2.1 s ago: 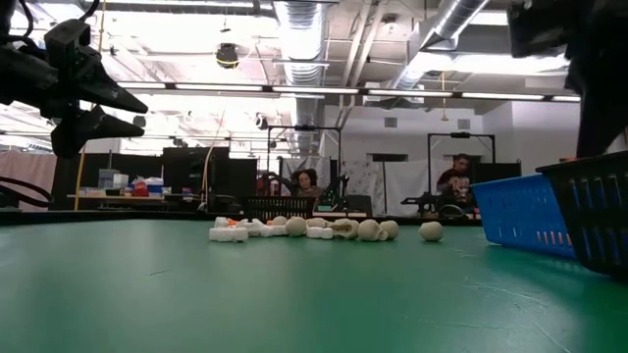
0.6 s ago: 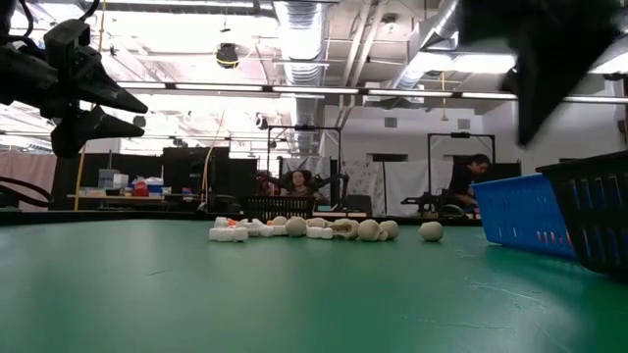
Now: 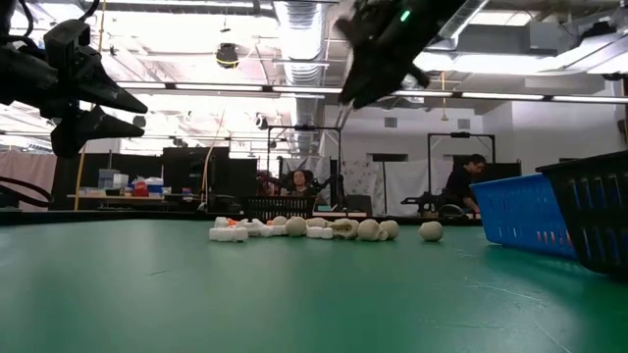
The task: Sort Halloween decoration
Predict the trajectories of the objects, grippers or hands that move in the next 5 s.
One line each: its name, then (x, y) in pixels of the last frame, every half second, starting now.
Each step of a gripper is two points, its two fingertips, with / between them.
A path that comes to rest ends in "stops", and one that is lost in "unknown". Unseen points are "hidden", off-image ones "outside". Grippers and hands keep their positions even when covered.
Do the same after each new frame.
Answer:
robot's right gripper: (340, 102)/(352, 106) (301, 172)/(315, 174) (298, 196)/(311, 197) (297, 204)/(310, 206) (295, 212)/(308, 215) (302, 219)/(310, 221) (303, 219)/(303, 219) (298, 213)/(305, 213) (296, 205)/(316, 207) (297, 204)/(315, 207) (294, 217)/(313, 220)

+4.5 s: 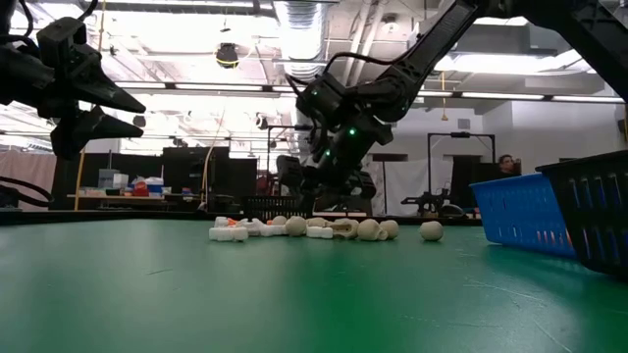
orange toy bone: hidden hidden hidden hidden hidden (290, 167) (392, 107) (540, 109) (585, 142) (577, 181) (568, 229)
robot's right gripper: (297, 204)/(315, 207) (294, 217)/(313, 220) (303, 222)/(315, 223) (307, 225)/(308, 225) (294, 218)/(295, 218) (281, 161)/(282, 161) (356, 84)/(356, 85) (584, 80)/(585, 80) (584, 154)/(584, 154) (580, 180)/(581, 180) (580, 188)/(586, 194)

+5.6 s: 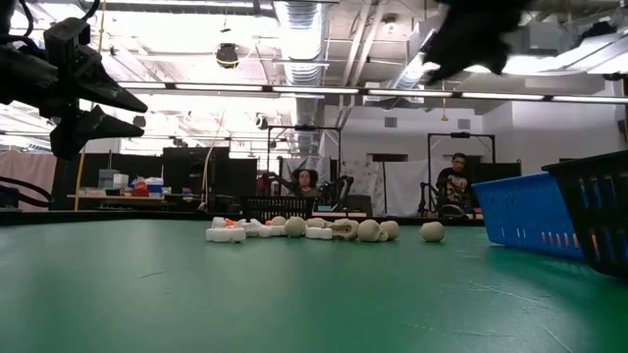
orange toy bone: hidden hidden hidden hidden hidden hidden hidden hidden (294, 101) (402, 49) (539, 94)
robot's right gripper: (416, 67)/(423, 83) (314, 142)/(327, 146) (285, 196)/(299, 196) (288, 211)/(301, 210) (286, 224)/(300, 224) (293, 231)/(302, 230) (297, 227)/(297, 227) (295, 199)/(296, 199) (292, 102)/(292, 103) (390, 10)/(390, 11) (587, 99)/(588, 99)

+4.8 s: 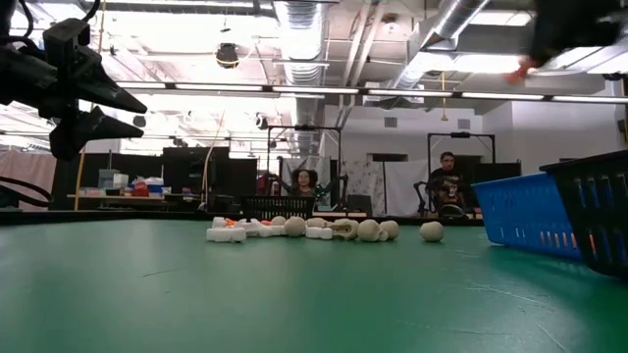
orange toy bone: (522, 70) (565, 131) (579, 220) (579, 240) stops
orange toy bone: hidden hidden hidden hidden hidden hidden hidden hidden hidden (337, 177) (400, 139)
robot's right gripper: (538, 60)/(538, 60) (590, 138)/(590, 138) (585, 149)/(591, 152) (474, 125)/(485, 135) (344, 135)/(355, 142) (333, 199)/(345, 200) (334, 210)/(346, 211) (332, 234)/(345, 235) (338, 236)/(339, 236) (331, 191)/(331, 191) (376, 148)/(377, 148)

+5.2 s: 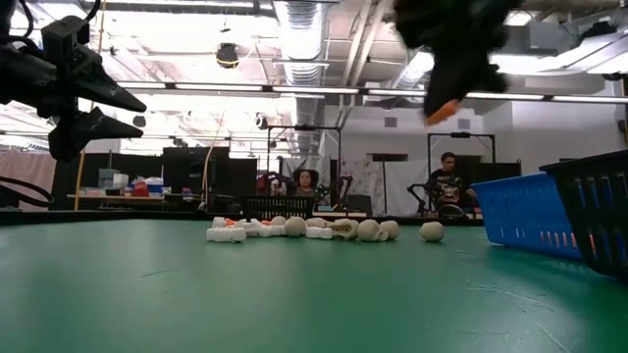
orange toy bone: (442, 113) (535, 123) (586, 148) (573, 198) (563, 237) stops
orange toy bone: (269, 224) (269, 224) (269, 224) (269, 224) (269, 224) (269, 224) (269, 224) (269, 224) (269, 224) (272, 216) (279, 199)
robot's left gripper: (143, 132)/(146, 111) (142, 133)/(146, 112) (142, 133)/(146, 112) (142, 135)/(145, 114) (141, 136)/(145, 116) (141, 140)/(145, 122) stops
robot's right gripper: (432, 116)/(432, 116) (572, 126)/(573, 127) (579, 140)/(583, 143) (407, 81)/(410, 96) (287, 86)/(291, 89) (253, 164)/(255, 162) (258, 202)/(264, 198) (271, 218)/(274, 212) (270, 215)/(271, 210) (267, 231)/(270, 226) (274, 234)/(275, 232)

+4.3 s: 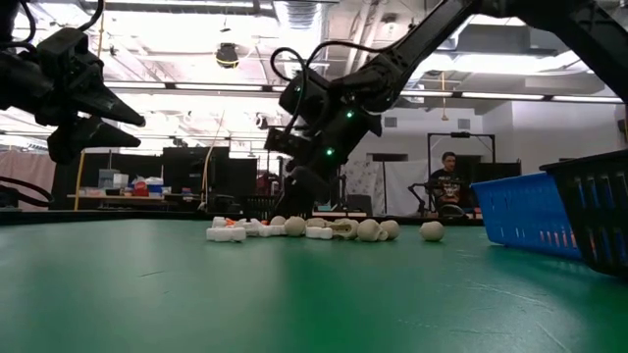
orange toy bone: (269, 224) (276, 206) (283, 188) (328, 149) (428, 77) hidden hidden (592, 142) (578, 158) (572, 174) (559, 236)
robot's right gripper: (268, 228)/(269, 222) (273, 232)/(275, 229) (275, 223)/(275, 223) (305, 136)/(305, 136) (424, 80)/(423, 82) (595, 43)/(593, 45) outside (595, 145)/(592, 146) (571, 160)/(569, 161) (576, 158)/(567, 163) (571, 149)/(556, 159)

